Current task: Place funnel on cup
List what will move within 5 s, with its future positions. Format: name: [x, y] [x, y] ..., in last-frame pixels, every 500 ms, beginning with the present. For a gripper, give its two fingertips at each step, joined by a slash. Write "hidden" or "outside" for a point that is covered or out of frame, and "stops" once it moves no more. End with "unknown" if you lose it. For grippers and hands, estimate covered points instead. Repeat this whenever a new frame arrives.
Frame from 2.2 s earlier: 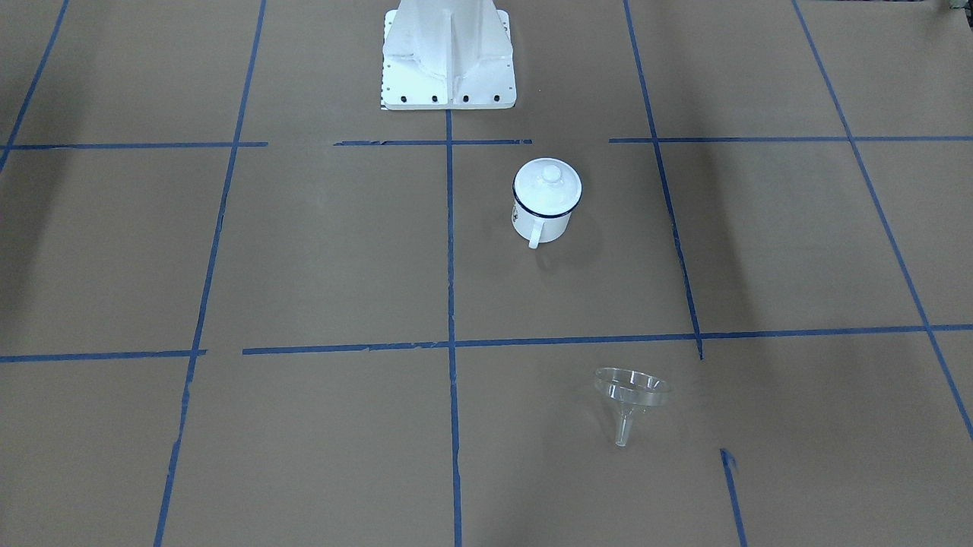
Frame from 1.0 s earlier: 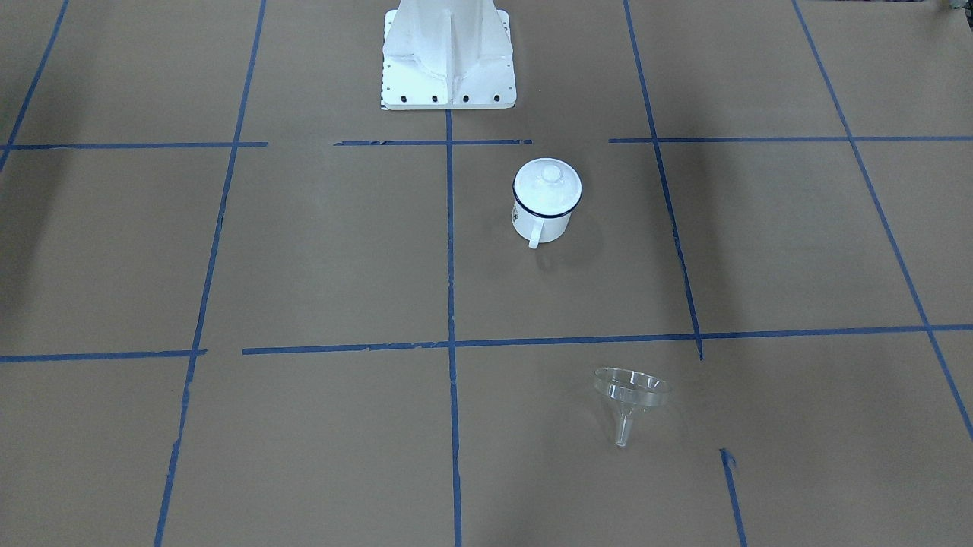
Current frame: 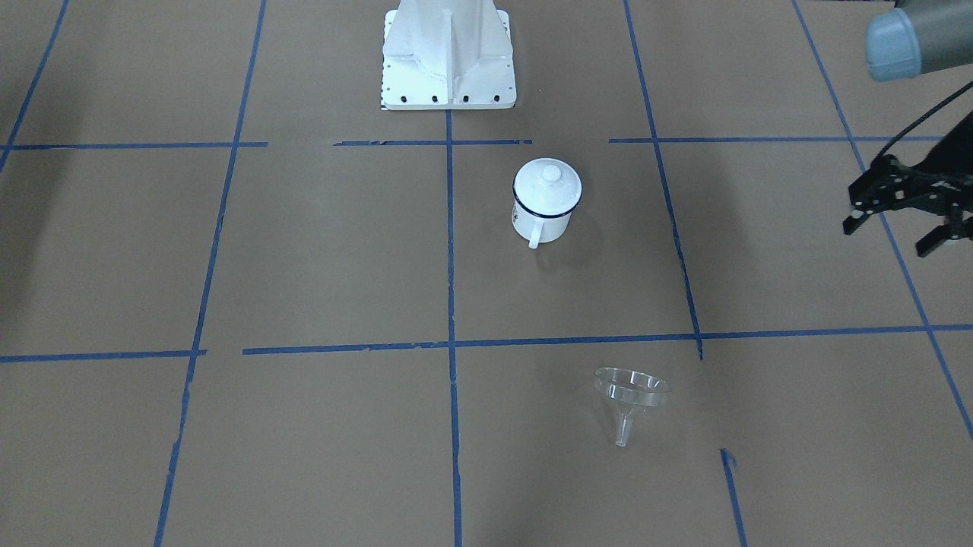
white round cup lid: [547, 182] [547, 182] [547, 182] [547, 182] [547, 182] [547, 182] [547, 182] [556, 182] [584, 183] [613, 184] [630, 194]
robot's left gripper: [922, 248]/[854, 227] [754, 247]/[690, 231] [656, 208]/[593, 201] [609, 183]/[551, 182] [582, 168]/[528, 172] [568, 170]/[534, 173] [563, 171]/[534, 174] [557, 169]/[537, 170] [579, 150]/[558, 150] [638, 167]/[617, 167] [657, 211]/[637, 211]

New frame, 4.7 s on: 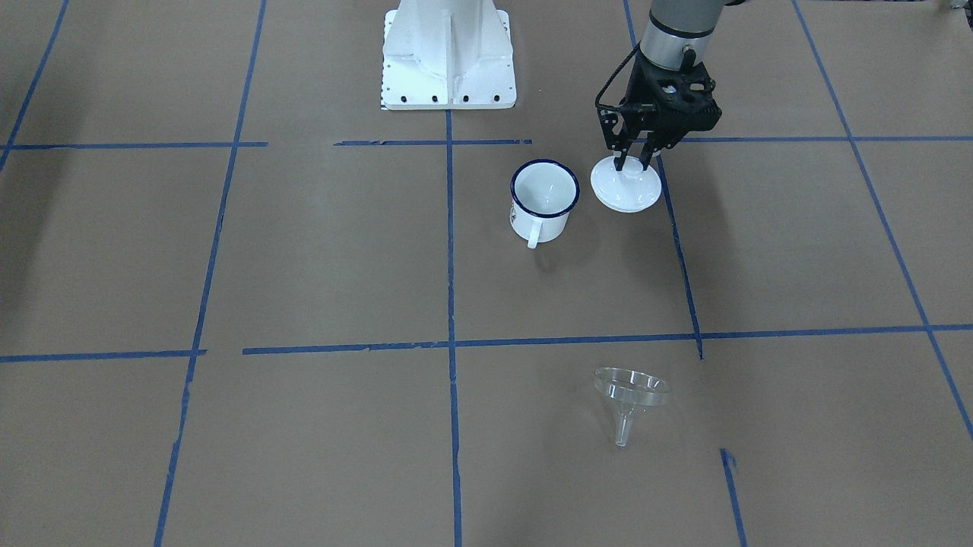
white round cup lid: [626, 184] [634, 205] [641, 225] [646, 242] stops
clear plastic funnel: [629, 398] [629, 398] [629, 398] [629, 398] [629, 398] [629, 398] [627, 398] [621, 397] [615, 397] [633, 329] [653, 256]
robot's left gripper: [652, 189]/[632, 190] [660, 220]/[640, 220] [673, 221]/[626, 219] [687, 251]/[635, 258] [665, 293]/[629, 317] [644, 350]/[622, 381] [634, 370]/[615, 397] [627, 382]/[615, 399] [606, 391]/[605, 392] [606, 336]/[606, 337] [639, 242]/[637, 242]

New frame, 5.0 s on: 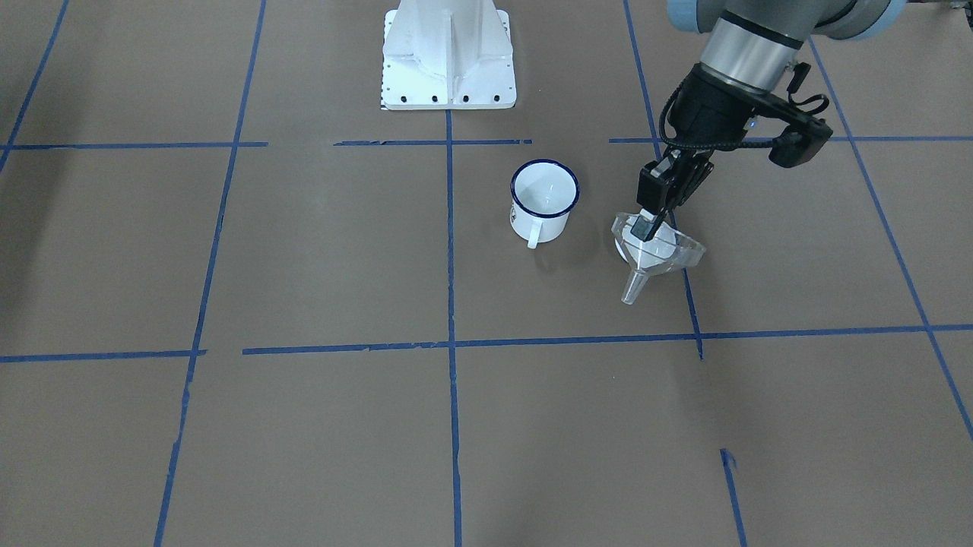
clear plastic funnel: [654, 252] [627, 222] [600, 192] [574, 162] [561, 169] [551, 179] stops
robot's left gripper: [640, 238]/[639, 238] [602, 165]/[600, 166] [545, 137]/[543, 137] [536, 153]/[534, 154] [519, 144]/[517, 145] [515, 161]/[512, 162] [542, 159]/[490, 169] [572, 173]/[510, 179] [767, 206]/[694, 203] outside/[909, 206] outside

